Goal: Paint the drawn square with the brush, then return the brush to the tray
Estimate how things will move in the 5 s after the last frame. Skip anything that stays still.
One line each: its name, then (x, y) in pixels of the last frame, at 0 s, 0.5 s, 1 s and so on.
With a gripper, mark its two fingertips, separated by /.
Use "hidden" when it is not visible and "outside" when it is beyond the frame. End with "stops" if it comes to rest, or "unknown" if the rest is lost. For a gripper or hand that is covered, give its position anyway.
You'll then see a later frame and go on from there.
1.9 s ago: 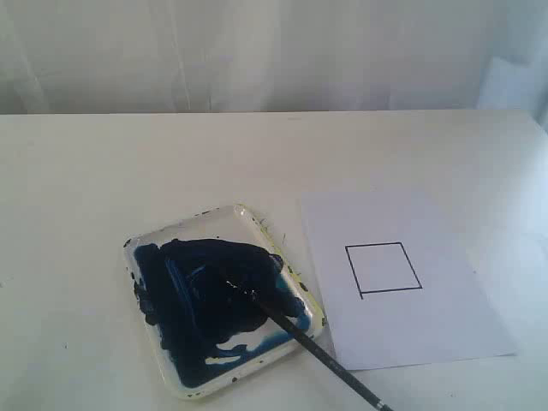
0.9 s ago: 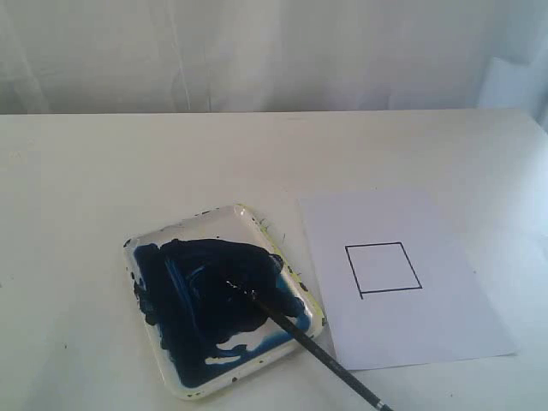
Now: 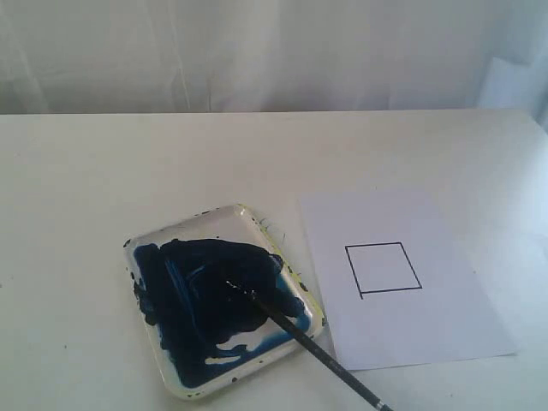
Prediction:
robot's left gripper: outside outside outside (1, 152)/(4, 152) (79, 199)/(82, 200) (101, 213)/(104, 214) (110, 229)/(113, 230) (127, 232)/(130, 234) (127, 232)/(130, 234) (139, 241)/(142, 243) (161, 253)/(163, 256)
robot's right gripper: outside outside outside (494, 145)/(529, 147) (485, 208)/(517, 204) (475, 242)/(504, 236) (481, 267)/(509, 259) (473, 294)/(496, 282) (469, 293)/(484, 275) (470, 291)/(490, 264) (468, 296)/(488, 270)

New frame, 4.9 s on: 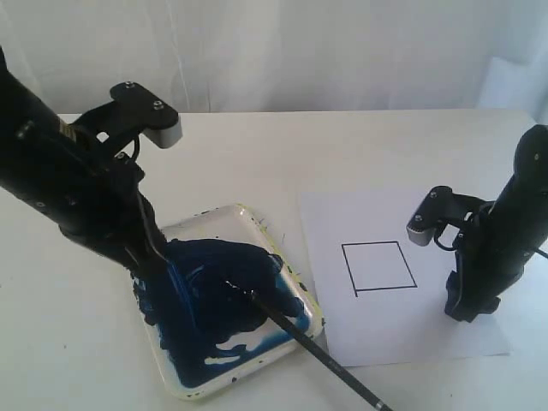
black paintbrush: (310, 345) (310, 345) (310, 345) (310, 345) (310, 345) (310, 345) (310, 345) (310, 345) (310, 345) (307, 357) (320, 309)
robot's left gripper: (153, 249)/(156, 251) (197, 268)/(212, 290) (284, 291)/(281, 347) (301, 314)/(303, 365) (268, 316)/(311, 331) (323, 335)/(327, 385) (361, 356)/(349, 408) (371, 376)/outside (363, 369)/outside (357, 386)/(352, 403) (380, 332)/(375, 352)

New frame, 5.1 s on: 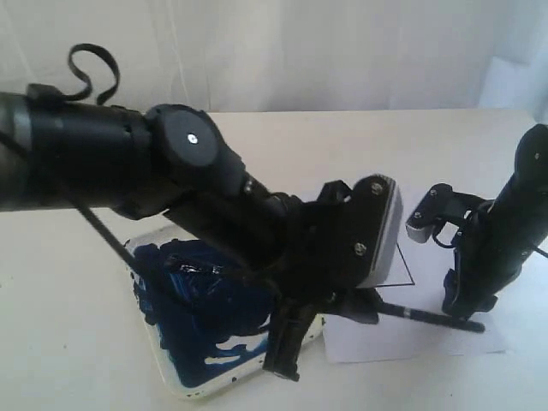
black paintbrush: (324, 295) (291, 227) (248, 153) (224, 153) (208, 225) (223, 264) (204, 208) (163, 228) (132, 255) (127, 267) (127, 273)
white paper with drawn square: (396, 273) (394, 271) (392, 269) (391, 268) (391, 267) (390, 266) (390, 265) (386, 261) (383, 257) stops
robot's left gripper: (376, 313)/(372, 333) (346, 216)/(352, 234) (291, 119)/(299, 129) (264, 110)/(272, 119) (257, 238)/(253, 256) (270, 268)/(268, 285) (251, 160)/(261, 166) (167, 161)/(178, 153) (93, 213)/(103, 202) (86, 230)/(95, 219) (92, 243)/(101, 232)
robot's right gripper: (464, 293)/(485, 268) (463, 292)/(484, 267) (461, 290)/(483, 265) (460, 289)/(482, 265) (460, 288)/(482, 263) (460, 287)/(482, 262) (459, 286)/(482, 262) (459, 285)/(482, 261) (452, 275)/(476, 253) stops

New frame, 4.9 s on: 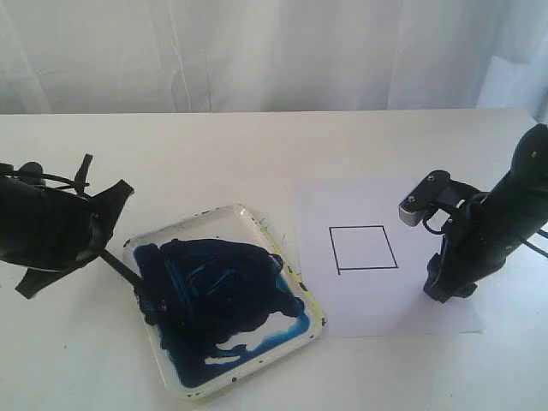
black paintbrush: (127, 273) (128, 274) (130, 272) (135, 267) (140, 262) stops
robot's left gripper: (89, 238)/(98, 227) (95, 238)/(104, 227) (94, 238)/(105, 225) (90, 242)/(114, 216) (104, 181)/(135, 162) (119, 107)/(147, 113) (58, 90)/(87, 105) (155, 113)/(172, 94) (119, 162)/(131, 165) (88, 206)/(87, 226) (116, 205)/(103, 247)

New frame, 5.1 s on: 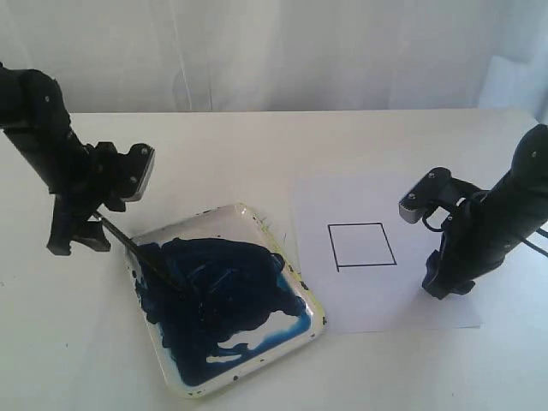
black paintbrush: (142, 259) (142, 253) (144, 253) (148, 239) (152, 224) (159, 207) (165, 182) (193, 176) (255, 182) (272, 187) (281, 200)
robot's left gripper: (117, 208)/(104, 249) (117, 224)/(105, 255) (121, 224)/(110, 254) (118, 232)/(114, 244) (104, 214)/(98, 226) (121, 189)/(116, 202) (121, 171)/(120, 185) (155, 161)/(154, 175) (218, 167)/(217, 180) (235, 173)/(234, 187) (243, 186)/(243, 199)

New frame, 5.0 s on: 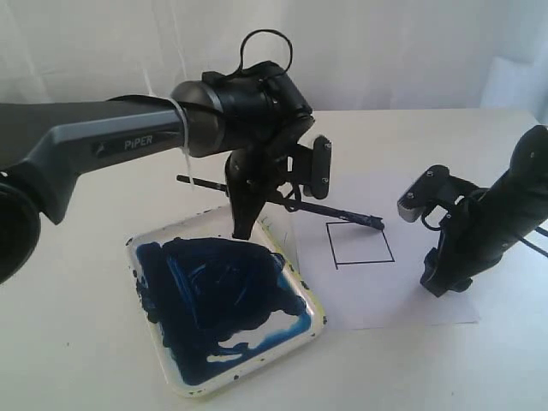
black paintbrush: (281, 200) (280, 199) (279, 199) (279, 202) (277, 206) (267, 208) (255, 205) (243, 203) (234, 200) (234, 207) (233, 217)
robot's left gripper: (243, 186)/(243, 199) (245, 185)/(244, 197) (242, 185)/(242, 198) (243, 190)/(243, 203) (240, 196)/(240, 209) (230, 198)/(230, 210) (218, 192)/(218, 205) (204, 189)/(203, 201) (197, 186)/(195, 199) (201, 195)/(200, 208) (189, 201)/(189, 214)

